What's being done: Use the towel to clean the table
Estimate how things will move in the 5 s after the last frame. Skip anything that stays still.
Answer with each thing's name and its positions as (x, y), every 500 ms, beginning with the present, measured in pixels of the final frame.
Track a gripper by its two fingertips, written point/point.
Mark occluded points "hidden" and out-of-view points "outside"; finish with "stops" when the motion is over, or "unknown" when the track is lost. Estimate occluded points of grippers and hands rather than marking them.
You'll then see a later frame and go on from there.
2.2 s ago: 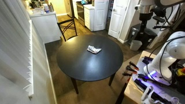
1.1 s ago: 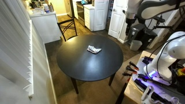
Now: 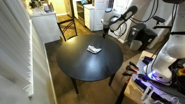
gripper: (107, 33)/(104, 38) (106, 33)/(104, 38) (105, 34)/(103, 39) (99, 40)/(96, 44) (95, 43)/(92, 47) (96, 46)/(93, 49) (95, 47)/(93, 50) (95, 48)/(93, 50) (95, 51)/(93, 53) (94, 51)/(93, 53) (93, 52)/(93, 53)

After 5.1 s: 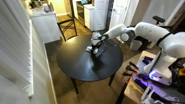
white striped towel: (92, 50) (90, 53) (88, 55) (94, 50) (101, 45) (95, 50) (88, 55) (86, 58) (92, 54) (97, 50) (97, 48)
gripper: (93, 52)/(93, 53) (89, 57)/(89, 58) (89, 58)/(89, 58) (97, 50)/(96, 51) (103, 47)/(102, 47) (97, 50)/(96, 51) (89, 58)/(89, 58) (88, 61)/(88, 62) (94, 56)/(94, 57) (101, 52)/(101, 52) (99, 51)/(99, 52)

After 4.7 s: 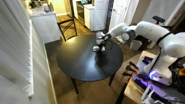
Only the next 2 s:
white striped towel: (99, 49) (95, 47) (93, 44) (93, 48) (95, 50)
gripper: (101, 52)/(101, 52) (97, 49)/(96, 49) (95, 46)/(95, 46) (95, 46)/(94, 48) (95, 46)/(94, 49)

